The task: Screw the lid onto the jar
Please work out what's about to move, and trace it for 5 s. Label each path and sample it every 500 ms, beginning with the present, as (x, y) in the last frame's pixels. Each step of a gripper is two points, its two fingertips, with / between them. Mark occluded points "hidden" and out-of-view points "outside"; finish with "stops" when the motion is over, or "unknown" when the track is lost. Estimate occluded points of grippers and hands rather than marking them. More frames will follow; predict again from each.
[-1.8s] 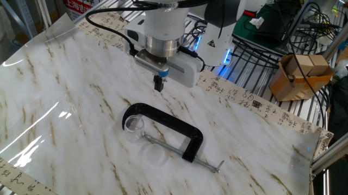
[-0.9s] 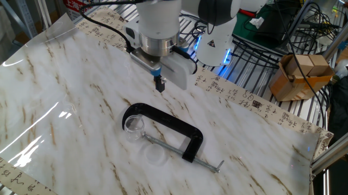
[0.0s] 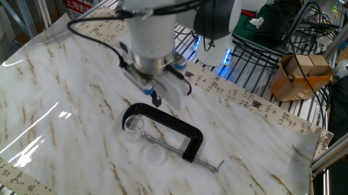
gripper: (157, 104)/(157, 104) (153, 114)/(153, 114) (153, 116)/(153, 116) (154, 115)/(154, 115) (154, 117)/(154, 117) (153, 128)/(153, 128) (156, 143)/(156, 143) (154, 151)/(154, 151) (151, 153)/(151, 153) stops

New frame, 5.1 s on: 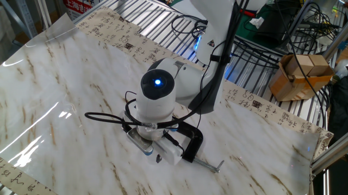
gripper: (151, 153)/(151, 153) (151, 153)/(151, 153) (143, 144)/(161, 161) (145, 145)/(162, 161) stops

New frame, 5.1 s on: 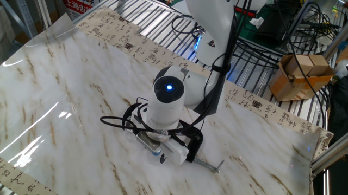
translucent round plastic lid: (156, 155) (156, 153) (156, 148) (154, 141) (152, 135) (150, 130) (146, 128) (143, 127) (138, 126) stops
gripper: (147, 146)/(164, 162) (150, 146)/(162, 157) (150, 142)/(162, 154) (149, 135)/(162, 147) (147, 126)/(159, 139) (146, 120)/(156, 135) (144, 117)/(151, 133) (141, 117)/(144, 133) (137, 118)/(137, 135) stops

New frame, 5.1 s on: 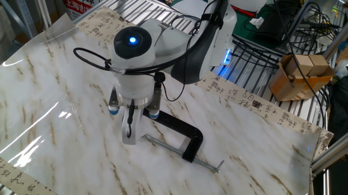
translucent round plastic lid: (136, 126) (136, 119) (133, 118) (130, 117) (132, 119) (133, 121) stops
gripper: (139, 118)/(136, 135) (137, 111)/(133, 127) (136, 110)/(128, 125) (133, 111)/(123, 124) (135, 112)/(125, 124) (136, 113)/(127, 126) (138, 114)/(129, 126) stops

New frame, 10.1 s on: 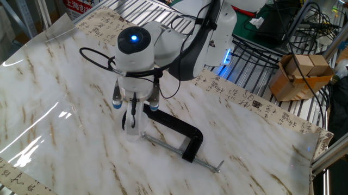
gripper: (139, 113)/(137, 128) (138, 113)/(139, 128) (134, 113)/(139, 128) (130, 114)/(138, 128) (125, 116)/(136, 128) (124, 117)/(137, 128) (126, 116)/(138, 127) (128, 116)/(140, 127) stops

